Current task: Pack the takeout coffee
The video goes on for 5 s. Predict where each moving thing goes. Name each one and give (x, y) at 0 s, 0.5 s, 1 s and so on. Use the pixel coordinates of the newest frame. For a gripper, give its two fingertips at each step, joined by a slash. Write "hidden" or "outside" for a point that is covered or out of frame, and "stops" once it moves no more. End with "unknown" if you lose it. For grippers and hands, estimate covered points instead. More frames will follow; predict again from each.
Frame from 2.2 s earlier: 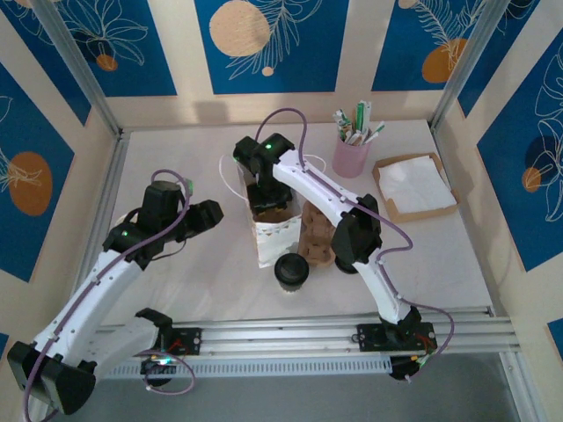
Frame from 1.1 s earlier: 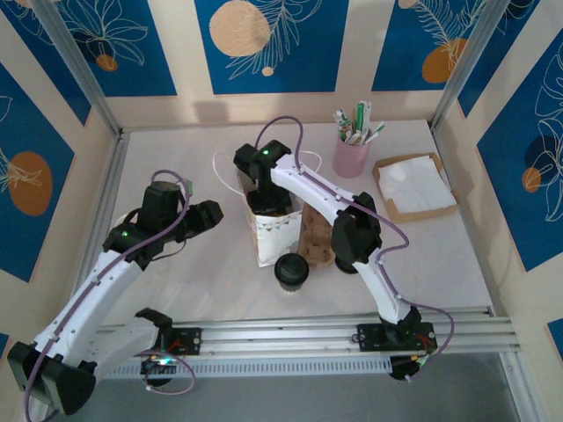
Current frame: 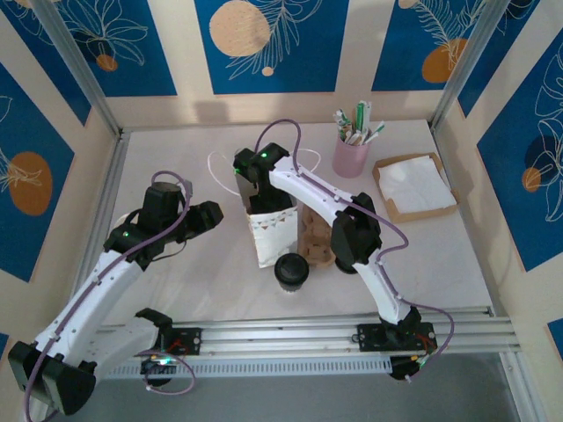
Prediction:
robot's left gripper: (206, 219)/(220, 212) (206, 220)/(220, 212) (205, 219)/(219, 212) (202, 218)/(219, 209) (190, 211)/(214, 200) (180, 208)/(206, 197) (176, 209)/(204, 198) (166, 205)/(194, 197) (154, 206)/(182, 201) (157, 225)/(182, 218) (191, 253)/(207, 244)
robot's right gripper: (265, 224)/(280, 220) (264, 224)/(283, 219) (260, 219)/(284, 213) (255, 212)/(283, 206) (253, 202)/(285, 195) (251, 197)/(286, 189) (251, 195)/(286, 187) (257, 187)/(293, 180) (278, 184)/(313, 177) (323, 206)/(357, 201) (327, 238)/(359, 234)

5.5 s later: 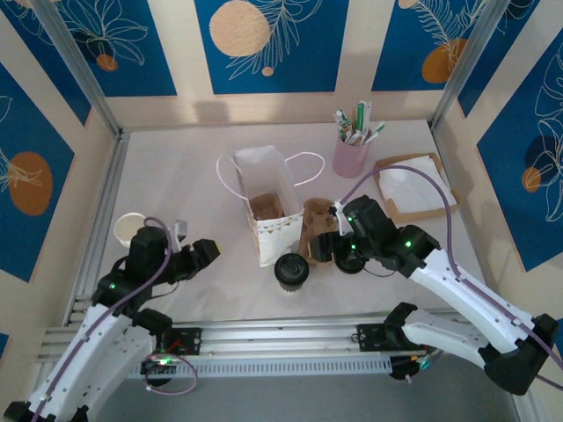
white patterned paper bag: (269, 203) (265, 198) (260, 191) (256, 184) stops
brown pulp cup carrier: (270, 221) (266, 215) (262, 209) (259, 202) stops
robot's left gripper: (210, 258)/(221, 249) (217, 248)/(228, 239) (217, 247)/(228, 239) (216, 248)/(226, 239) (214, 256)/(230, 246) (226, 274)/(245, 266) (238, 280)/(256, 274) stops
robot's right gripper: (313, 247)/(333, 242) (297, 235)/(306, 232) (285, 219)/(293, 217) (282, 213)/(295, 210) (294, 228)/(319, 221) (310, 241)/(341, 237) (298, 266)/(324, 254) (287, 276)/(313, 258) (281, 277)/(305, 258) stops

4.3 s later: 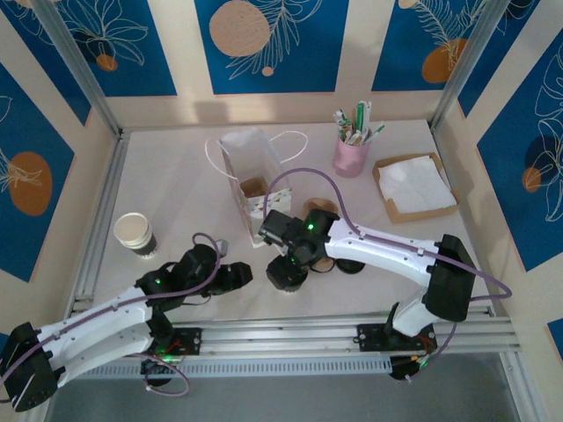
coffee cup with black lid: (291, 273) (291, 273) (291, 273) (291, 274) (290, 274) (291, 274) (292, 270) (299, 265) (308, 250) (317, 229) (311, 200)
robot's left gripper: (238, 279)/(252, 274) (238, 279)/(252, 274) (238, 280)/(252, 274) (238, 279)/(251, 274) (237, 280)/(251, 275) (237, 280)/(251, 275) (232, 272)/(247, 267) (212, 233)/(226, 224) (196, 193)/(207, 183) (207, 145)/(215, 136) (236, 148)/(244, 140)
robot's right gripper: (280, 279)/(302, 260) (282, 279)/(302, 261) (281, 279)/(301, 261) (281, 280)/(301, 262) (281, 281)/(301, 262) (282, 279)/(301, 263) (284, 275)/(302, 260) (295, 270)/(314, 255) (312, 261)/(332, 245) (321, 235)/(342, 222) (315, 205)/(337, 196)

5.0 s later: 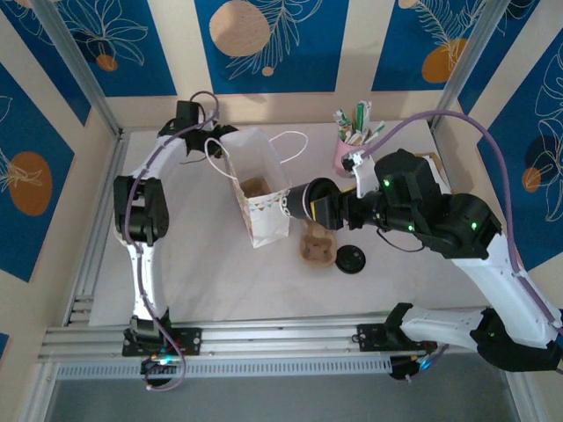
white patterned paper bag: (257, 184) (261, 190) (268, 205) (274, 220) (277, 228) (277, 229) (277, 229) (279, 235) (280, 239) stops
brown pulp cup carrier: (259, 202) (262, 207) (269, 221) (274, 236) (277, 244) (277, 244) (277, 244) (281, 249) (282, 253) stops
coffee cup with black lid: (311, 200) (300, 187) (295, 186) (294, 192) (289, 203) (285, 214) (271, 217) (278, 224) (283, 234) (286, 242) (287, 245)
robot's left gripper: (236, 147)/(243, 140) (254, 165)/(261, 159) (267, 176)/(275, 170) (271, 192)/(279, 187) (269, 195)/(277, 190) (260, 193)/(268, 187) (260, 195)/(269, 189) (265, 206)/(273, 200) (263, 211)/(271, 206) (250, 204)/(264, 196) (228, 205)/(245, 195)
robot's right gripper: (315, 205)/(338, 196) (306, 189)/(328, 181) (301, 187)/(324, 180) (299, 191)/(322, 186) (289, 203)/(313, 195) (279, 212)/(304, 201) (260, 216)/(284, 204) (268, 223)/(293, 211) (272, 231)/(296, 219) (276, 239)/(300, 227) (276, 242)/(300, 230)

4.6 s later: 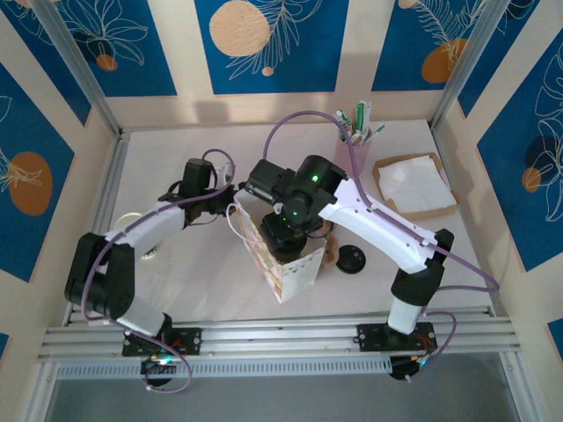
white patterned paper bag: (280, 242) (279, 243) (279, 244) (279, 244) (278, 245) (278, 246) (279, 246) (279, 246) (282, 247) (289, 252) (288, 251)
coffee cup with black lid: (287, 244) (288, 246) (288, 248) (289, 250) (289, 252) (289, 254) (289, 256) (290, 258) (291, 260) stops
robot's left gripper: (247, 204)/(261, 195) (222, 205)/(239, 195) (203, 214)/(216, 206) (203, 228)/(214, 219) (212, 229)/(218, 219) (219, 232)/(225, 223) (228, 230)/(230, 228) (230, 231)/(231, 231) stops
robot's right gripper: (276, 240)/(300, 228) (276, 243)/(300, 230) (277, 244)/(301, 232) (278, 246)/(301, 233) (279, 251)/(301, 237) (280, 254)/(302, 240) (279, 255)/(301, 242) (281, 255)/(303, 242) (282, 259)/(304, 246) (288, 268)/(309, 253) (289, 266)/(310, 252)

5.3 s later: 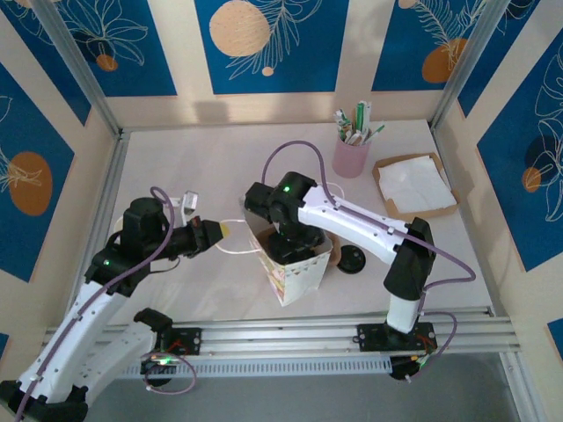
robot's left gripper: (228, 231)/(228, 231) (224, 228)/(231, 224) (210, 222)/(230, 214) (192, 215)/(215, 206) (179, 218)/(204, 208) (186, 226)/(208, 217) stops

